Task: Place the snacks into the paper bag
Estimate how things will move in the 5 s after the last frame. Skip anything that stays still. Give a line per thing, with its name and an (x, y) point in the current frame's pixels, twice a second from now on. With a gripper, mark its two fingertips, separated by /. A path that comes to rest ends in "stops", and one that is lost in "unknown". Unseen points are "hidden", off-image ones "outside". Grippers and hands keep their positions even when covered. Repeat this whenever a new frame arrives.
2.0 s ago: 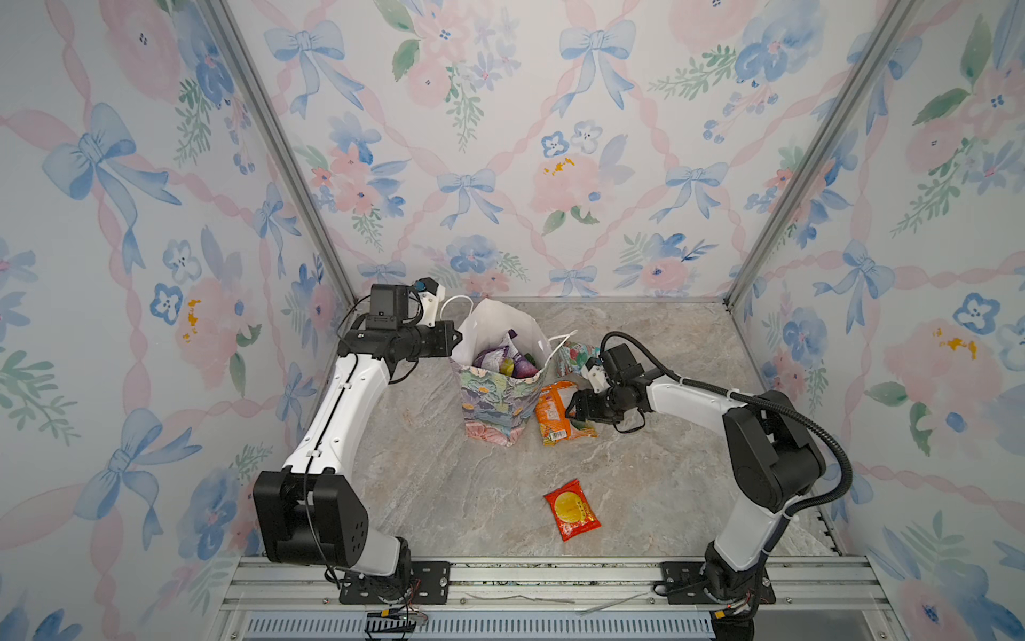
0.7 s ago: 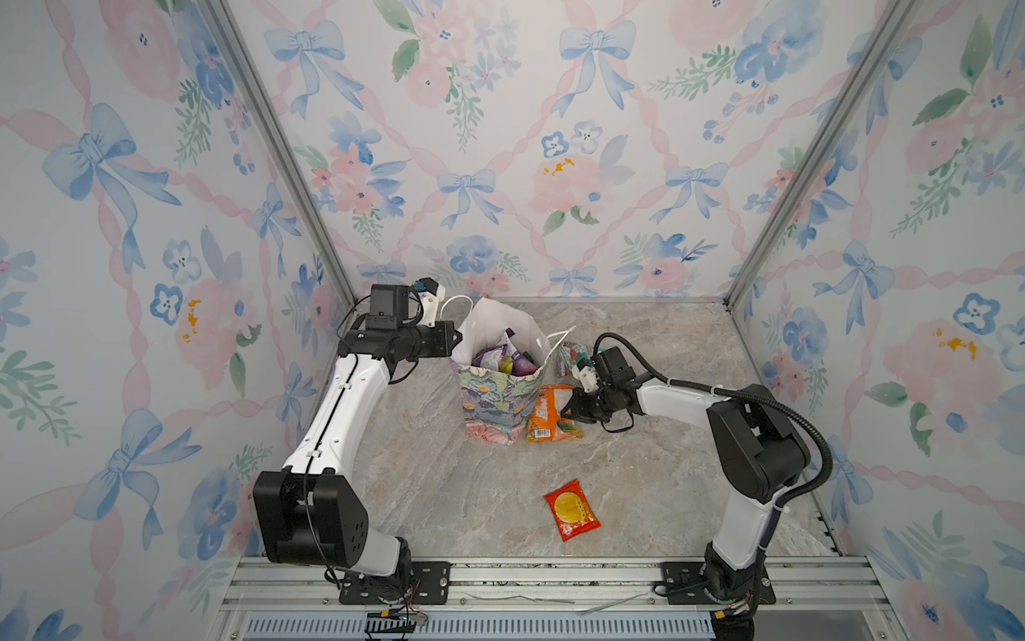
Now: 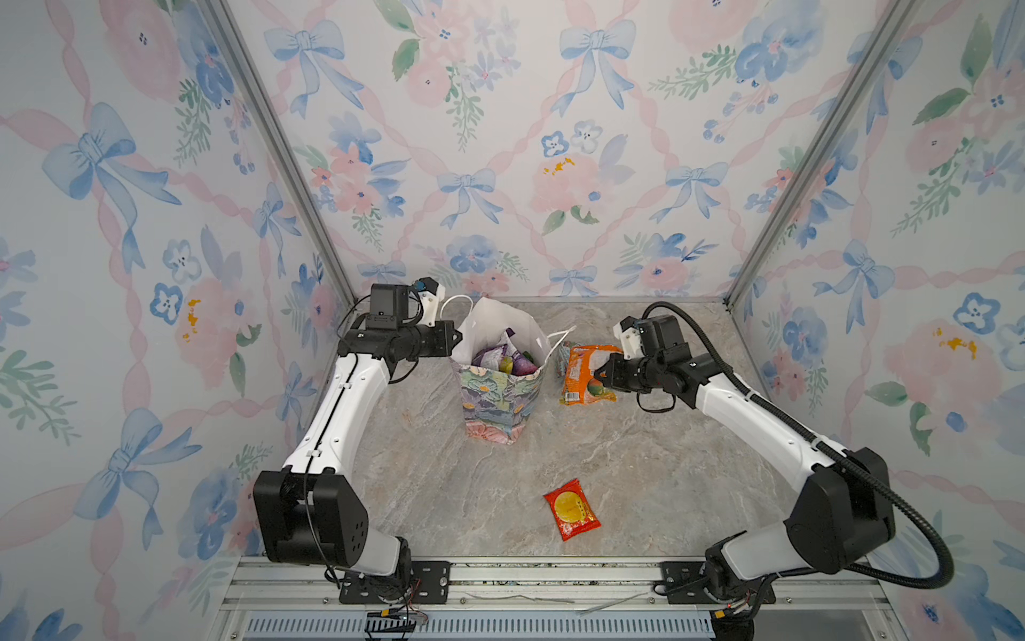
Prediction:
orange snack packet: (591, 375) (570, 329) (549, 283) (519, 297) (509, 324) (505, 340) (501, 348) (498, 356) stops
robot's right gripper: (596, 374)/(597, 374) (608, 294)/(609, 294) (559, 275)/(560, 275) (518, 301)/(519, 301) (516, 334)/(517, 334) (508, 347)/(509, 346) (492, 344)/(522, 342) (524, 298)/(560, 293) (627, 317)/(664, 325) (598, 360)/(629, 375) (587, 376)/(609, 399)

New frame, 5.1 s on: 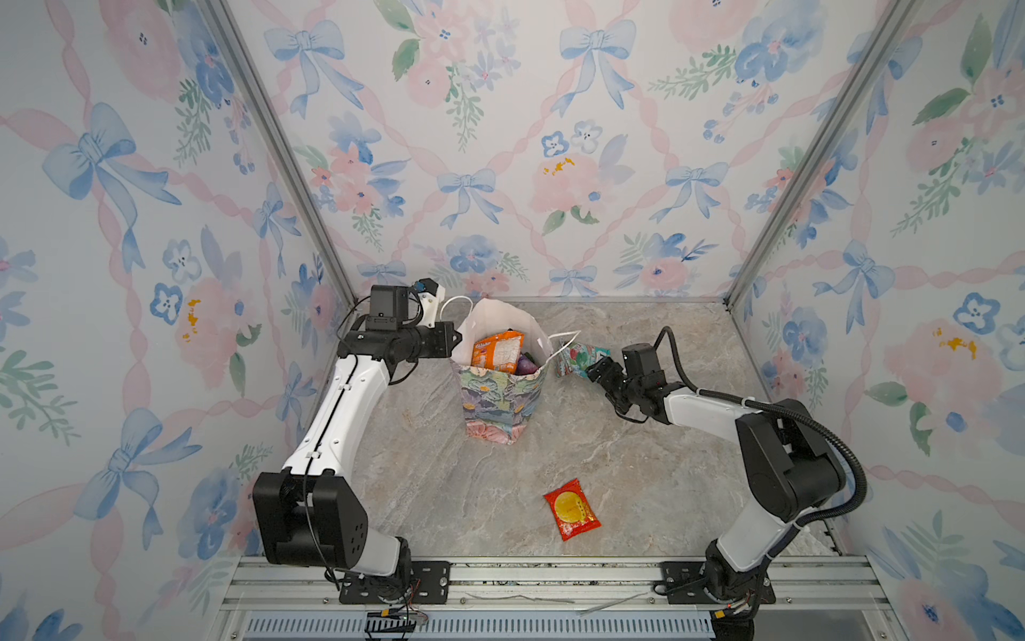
teal candy packet: (588, 365) (588, 365) (585, 360) (582, 357) (581, 357) (594, 339) (599, 297) (575, 272) (538, 273) (510, 308) (503, 336)
robot's right gripper: (586, 370)/(606, 393) (585, 368)/(598, 390) (591, 362)/(600, 382) (599, 361)/(602, 368) (599, 357)/(600, 359) (607, 333)/(608, 335) (612, 286)/(614, 287) (591, 255)/(594, 256) (535, 258)/(538, 258) (511, 302)/(513, 302) (504, 327)/(506, 326)

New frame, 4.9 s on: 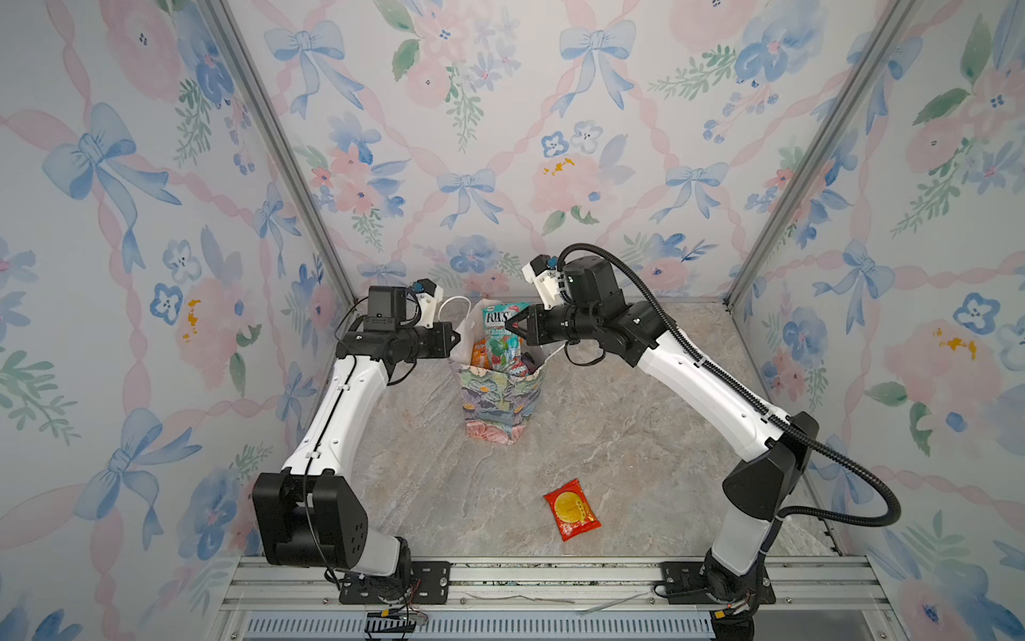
teal candy packet: (505, 333) (498, 345) stops
red and yellow snack packet: (572, 510) (572, 510) (572, 510) (572, 510) (572, 510) (572, 510) (572, 510) (572, 510) (573, 509) (575, 508) (589, 471)
robot's right gripper: (506, 325)/(508, 325) (497, 331)/(499, 331) (500, 329)/(521, 329) (521, 308)/(555, 304) (540, 318)/(577, 311) (587, 428)/(627, 421) (568, 498)/(608, 488) (547, 514)/(586, 500) (547, 515)/(587, 499) (556, 509)/(581, 499) (568, 475)/(592, 469)

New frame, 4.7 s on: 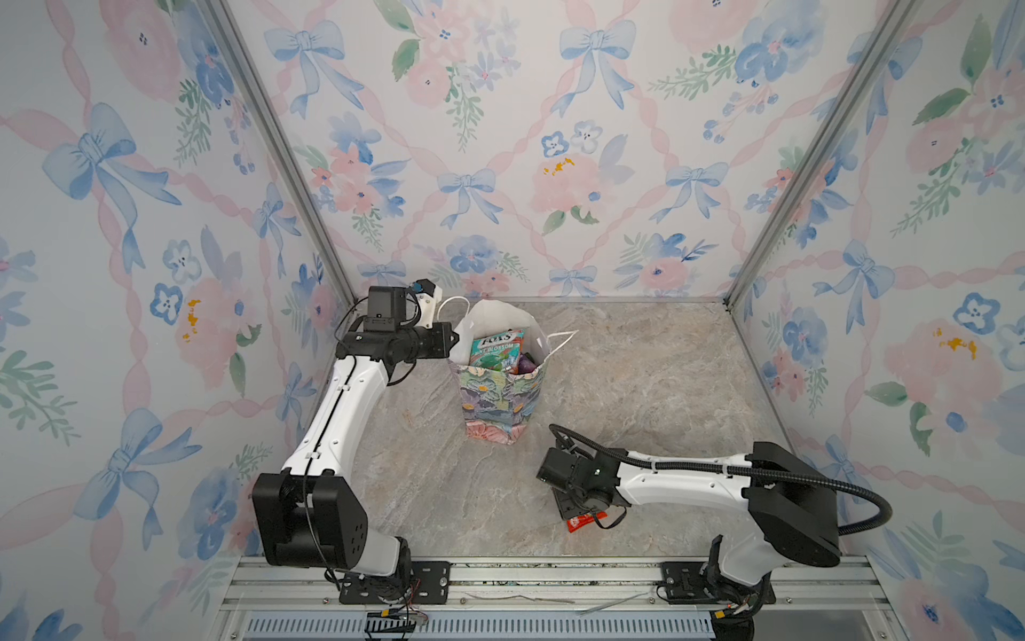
red and yellow snack packet: (578, 503) (597, 449) (589, 401) (564, 357) (539, 313) (513, 318) (493, 349) stops
robot's left gripper: (459, 338)/(459, 338) (459, 338)/(459, 338) (459, 338)/(459, 338) (459, 338)/(459, 338) (459, 338)/(459, 338) (459, 338)/(459, 338) (458, 338)/(458, 338) (458, 338)/(458, 338) (443, 341)/(473, 339) (445, 344)/(478, 346) (408, 351)/(450, 360)
robot's right gripper: (562, 502)/(587, 493) (577, 451)/(601, 447) (600, 375)/(623, 373) (587, 305)/(609, 302) (542, 277)/(562, 272) (491, 315)/(511, 305) (479, 344)/(514, 324) (485, 321)/(524, 301) (534, 315)/(575, 298) (595, 300)/(639, 295) (641, 335)/(684, 336)

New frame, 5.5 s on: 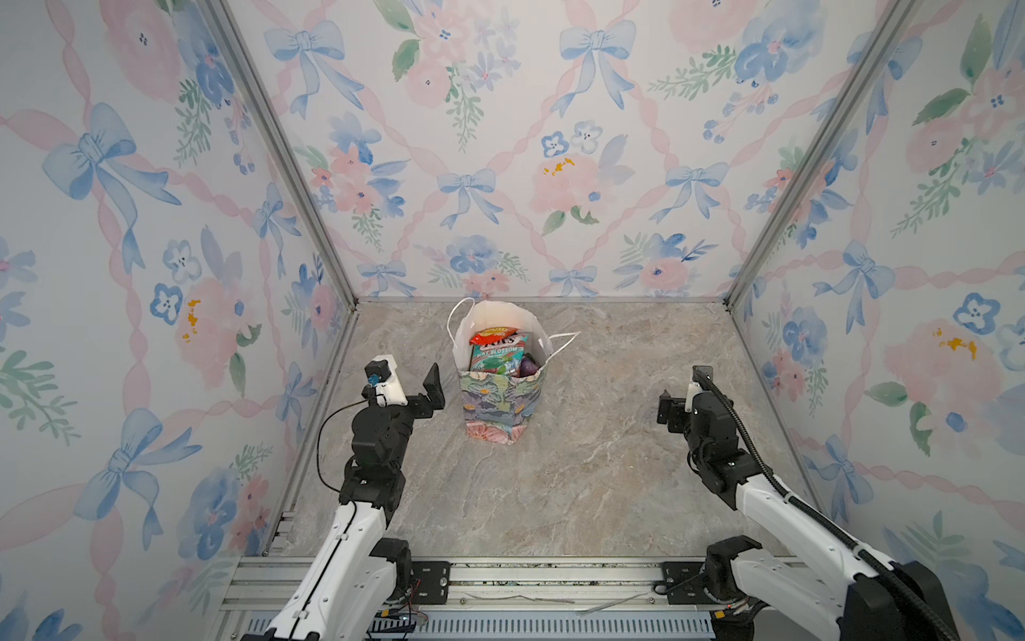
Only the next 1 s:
robot's left gripper: (395, 369)/(435, 366) (394, 395)/(434, 394) (404, 392)/(442, 393)

